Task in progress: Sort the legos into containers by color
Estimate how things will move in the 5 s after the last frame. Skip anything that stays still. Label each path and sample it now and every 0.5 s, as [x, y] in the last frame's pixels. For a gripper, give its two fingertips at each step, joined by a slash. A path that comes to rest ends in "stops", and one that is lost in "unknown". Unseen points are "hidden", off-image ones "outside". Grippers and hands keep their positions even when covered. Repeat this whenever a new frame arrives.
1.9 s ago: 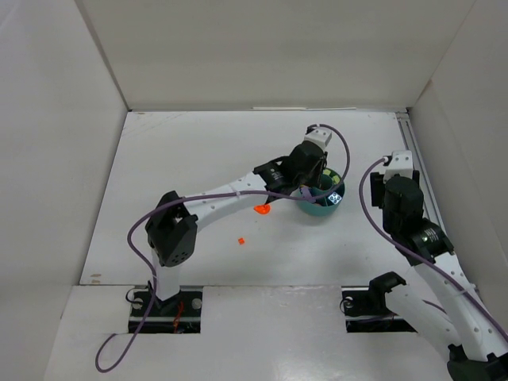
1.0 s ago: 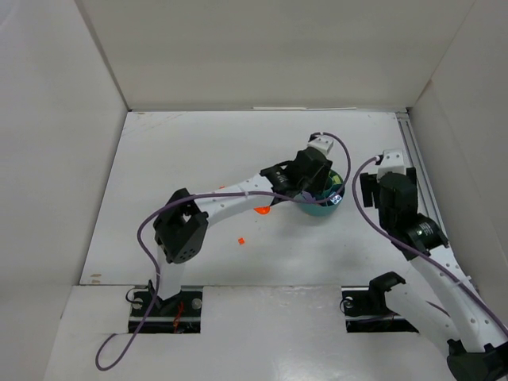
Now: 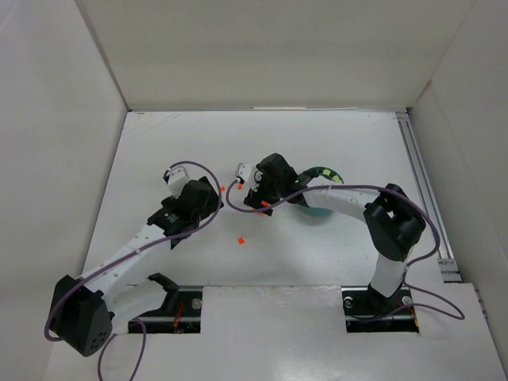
round orange lego piece: [262, 208] [262, 208] hidden hidden [262, 203] hidden hidden [262, 201] [265, 197] [297, 187] [319, 183]
robot's right gripper: [257, 207]/[265, 186] [257, 212]/[264, 190] [259, 212]/[265, 194] [261, 208]/[266, 196] [261, 196]/[266, 185] [261, 208]/[266, 196] [259, 201]/[261, 196] [260, 199]/[261, 196] [262, 194]/[263, 191] [296, 175]/[298, 172] [319, 176]/[322, 173]

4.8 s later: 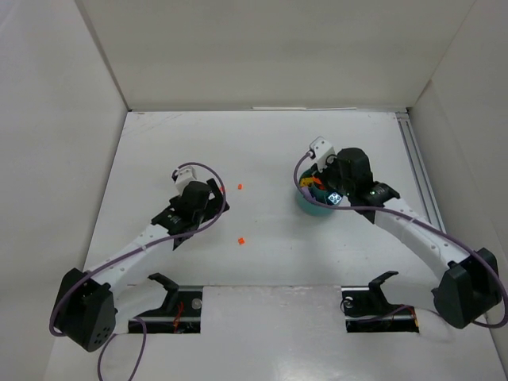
robot's left gripper: [199, 212]/[224, 201] [201, 213]/[226, 202] [213, 219]/[238, 212] [230, 241]/[247, 238] [240, 240]/[250, 240] [242, 240]/[245, 240] [243, 236]/[247, 237] [281, 184]/[284, 184] [316, 171]/[319, 172] [318, 174]/[329, 178] [255, 164]/[283, 166]
robot's right gripper: [318, 174]/[320, 172] [320, 181]/[323, 178] [320, 181]/[335, 169] [342, 177]/[361, 167] [350, 182]/[370, 173] [351, 183]/[371, 174] [353, 182]/[374, 174] [374, 185]/[405, 183] [380, 186]/[414, 188] [381, 188]/[415, 190] [351, 185]/[381, 175]

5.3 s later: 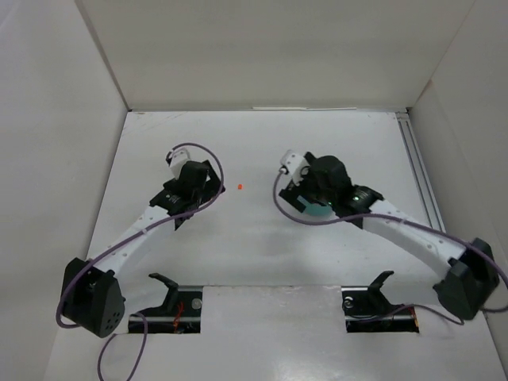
tiny orange lego: [240, 187] [240, 187] hidden hidden hidden hidden hidden [337, 110] hidden hidden hidden
robot's left gripper: [193, 197]/[219, 184] [189, 212]/[213, 196] [189, 213]/[212, 197] [190, 213]/[213, 197] [190, 213]/[213, 197] [190, 214]/[213, 198] [194, 212]/[217, 197] [196, 211]/[220, 198] [203, 202]/[227, 190] [213, 189]/[232, 181] [216, 191]/[225, 187]
robot's right gripper: [288, 194]/[304, 170] [243, 181]/[249, 170] [238, 184]/[242, 175] [237, 190]/[241, 181] [239, 187]/[241, 184] [244, 188]/[245, 186] [276, 163]/[277, 162] [315, 170]/[316, 170] [319, 168]/[320, 167] [329, 167]/[331, 165] [344, 166]/[347, 164]

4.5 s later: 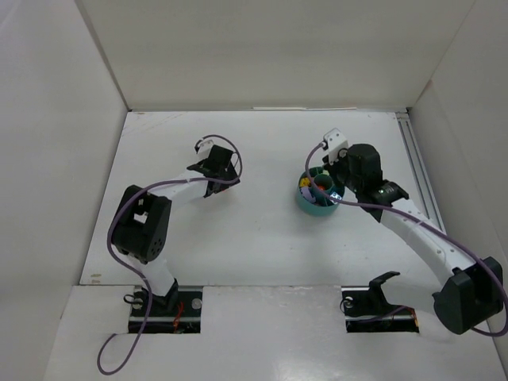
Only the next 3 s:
robot's left gripper: [214, 189]/[232, 181] [216, 191]/[225, 187] [221, 189]/[223, 188] [243, 185]/[246, 185] [313, 156]/[316, 157] [321, 176]/[331, 180] [300, 166]/[327, 173]
robot's right gripper: [330, 167]/[332, 165] [344, 166]/[347, 164] [350, 170]/[353, 168] [361, 174]/[366, 172] [399, 188]/[410, 189] [397, 192]/[420, 195] [389, 191]/[423, 196]

